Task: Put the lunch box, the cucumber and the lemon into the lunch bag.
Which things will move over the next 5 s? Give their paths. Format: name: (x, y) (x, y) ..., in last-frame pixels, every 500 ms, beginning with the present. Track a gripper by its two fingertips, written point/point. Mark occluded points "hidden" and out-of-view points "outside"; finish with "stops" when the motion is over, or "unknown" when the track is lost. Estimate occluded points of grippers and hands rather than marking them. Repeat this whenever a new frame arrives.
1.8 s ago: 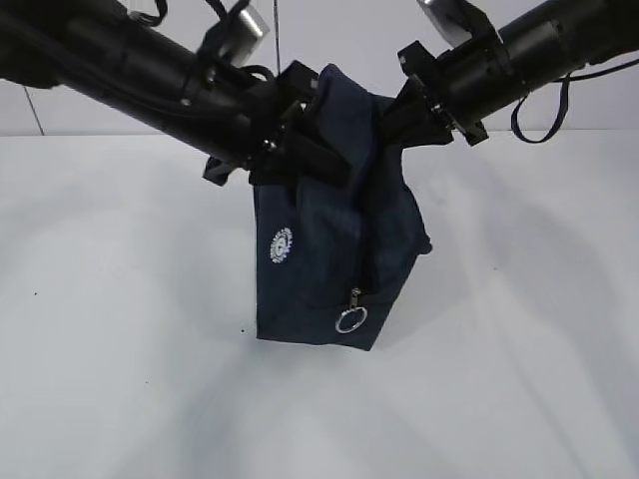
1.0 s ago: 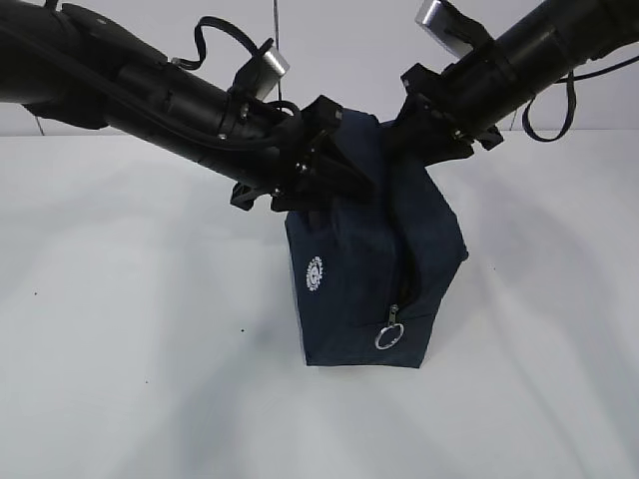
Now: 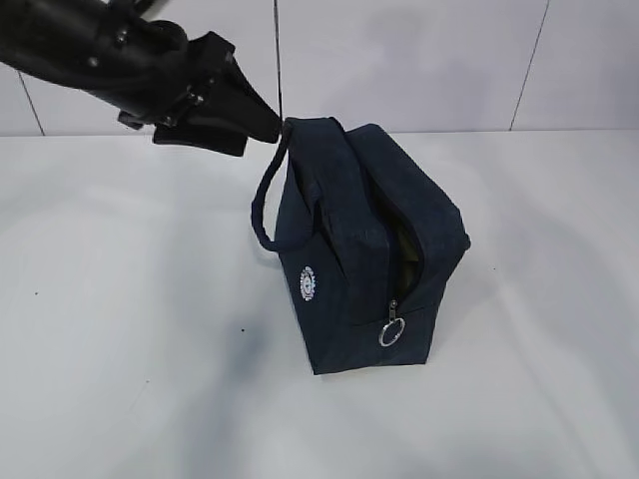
robot's left gripper: (249, 144)/(275, 133) (184, 53)/(213, 53) (172, 31)/(200, 37) (165, 116)/(191, 132) (150, 176)/(174, 195) (151, 174)/(175, 192) (155, 170)/(180, 187) stops
robot's right gripper: outside outside outside (560, 262)/(577, 245) (492, 303)/(508, 298) (398, 358)/(428, 347) (382, 319)/(417, 317) (382, 342)/(417, 345) (373, 319)/(408, 326) (378, 329)/(401, 335) (381, 332)/(399, 332)

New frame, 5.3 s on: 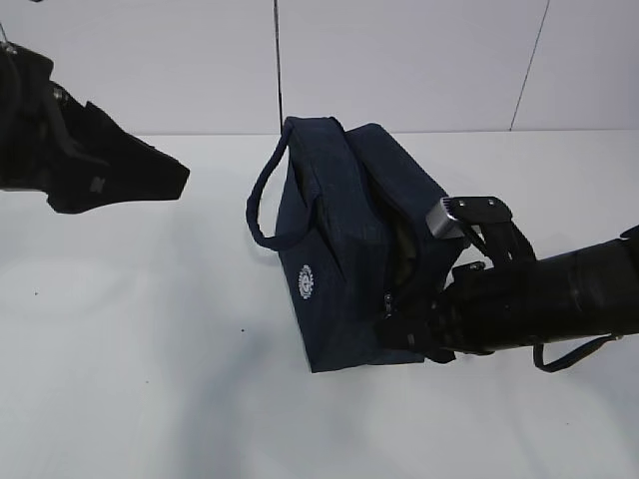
robot's right gripper: (381, 335)/(397, 330) (366, 340)/(380, 330) (370, 338)/(381, 330) (359, 351)/(371, 346) (357, 329)/(369, 323) (365, 299)/(365, 299) (375, 285)/(375, 285) (389, 252)/(389, 252) (373, 236)/(373, 236) (347, 262)/(359, 244) (365, 312)/(375, 286)

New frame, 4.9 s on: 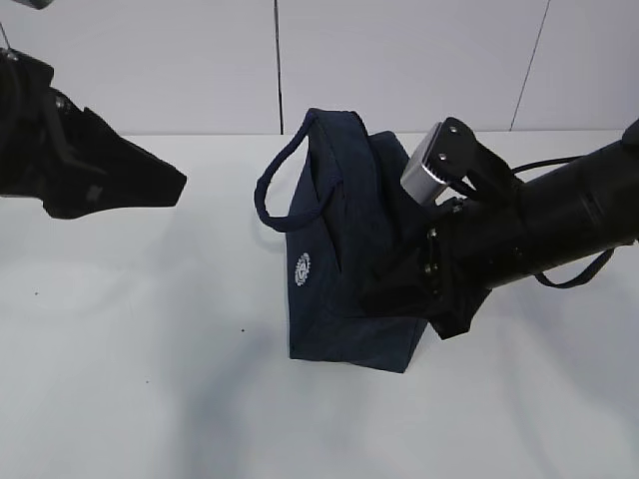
navy blue lunch bag: (359, 241) (363, 240) (369, 238) (378, 237) (386, 237) (392, 236) (394, 246) (400, 243) (388, 261) (368, 294) (370, 294)
robot's left gripper: (158, 174)/(178, 188) (158, 174)/(178, 188) (158, 174)/(178, 188) (158, 174)/(178, 188) (158, 174)/(178, 188) (158, 174)/(178, 188) (220, 221)/(239, 235) stops
robot's right gripper: (364, 307)/(374, 280) (393, 299)/(402, 269) (405, 306)/(416, 277) (403, 326)/(414, 301) (385, 296)/(386, 293) (381, 271)/(382, 268) (397, 291)/(398, 288) (407, 267)/(407, 264) (406, 251)/(405, 243) (395, 232)/(399, 208) (378, 203)/(384, 195)

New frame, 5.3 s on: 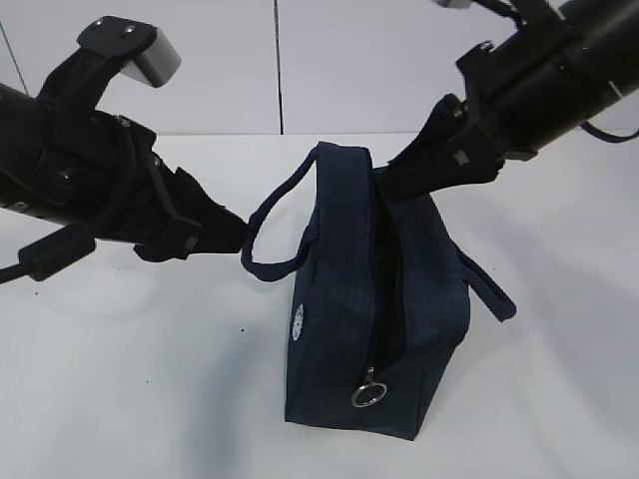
navy blue lunch bag: (370, 294) (370, 294) (370, 294) (370, 294) (371, 289) (371, 285) (372, 260) (372, 244) (372, 237) stops
robot's left gripper: (225, 223)/(244, 236) (215, 201)/(235, 215) (215, 215)/(234, 229) (215, 216)/(233, 231) (214, 206)/(233, 220) (215, 203)/(233, 216) (214, 197)/(233, 210) (215, 196)/(234, 209) stops
robot's right gripper: (388, 188)/(388, 188) (455, 287)/(455, 287) (406, 377)/(406, 377) (389, 411)/(395, 407) (364, 422)/(394, 416) (358, 390)/(389, 391) (365, 339)/(399, 343) (375, 306)/(407, 315) (386, 301)/(397, 303) (387, 319)/(387, 319) (378, 339)/(378, 339)

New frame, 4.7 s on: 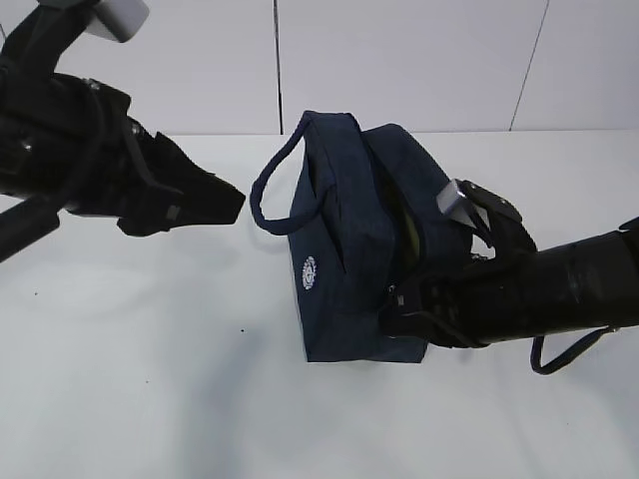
navy blue lunch bag: (371, 238) (369, 238) (367, 235) (370, 233) (365, 228) (361, 223) stops
robot's left gripper: (219, 195)/(237, 206) (219, 195)/(237, 206) (219, 194)/(237, 205) (219, 194)/(237, 205) (218, 194)/(236, 206) (219, 199)/(237, 211) (259, 220)/(282, 228) (285, 206)/(317, 220) (309, 220)/(335, 236) (318, 236)/(340, 250) (337, 226)/(337, 226)
robot's right gripper: (382, 326)/(382, 326) (379, 339)/(379, 339) (380, 313)/(380, 313) (380, 302)/(380, 302) (373, 254)/(373, 254) (379, 219)/(379, 219) (378, 222)/(378, 222) stops

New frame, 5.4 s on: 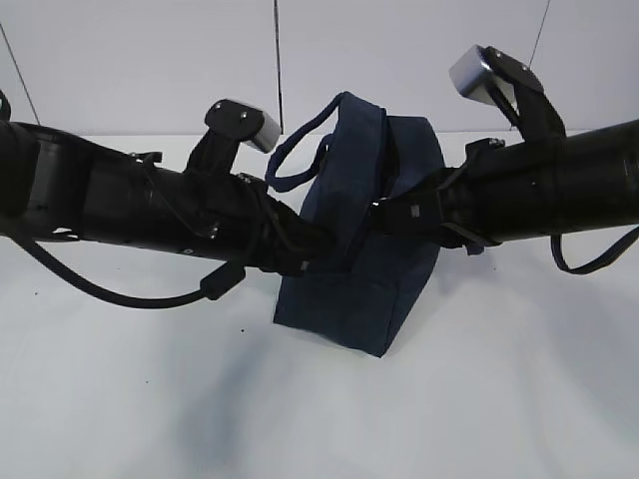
navy blue lunch bag: (360, 225) (365, 231) (364, 241) (360, 255) (356, 269) (356, 270) (355, 273) (357, 277) stops
robot's left gripper: (334, 241)/(334, 241) (340, 254)/(340, 254) (338, 275)/(339, 275) (334, 310)/(335, 310) (328, 331)/(328, 331) (327, 334)/(327, 334) (330, 338)/(330, 338) (330, 337)/(336, 342) (324, 347)/(339, 370) (275, 251)/(296, 267) (253, 135)/(279, 142)
robot's right gripper: (374, 222)/(374, 222) (374, 188)/(374, 188) (386, 175)/(386, 175) (384, 146)/(384, 146) (363, 118)/(363, 118) (343, 106)/(343, 106) (338, 117)/(338, 117) (332, 120)/(332, 120) (327, 122)/(327, 122) stops

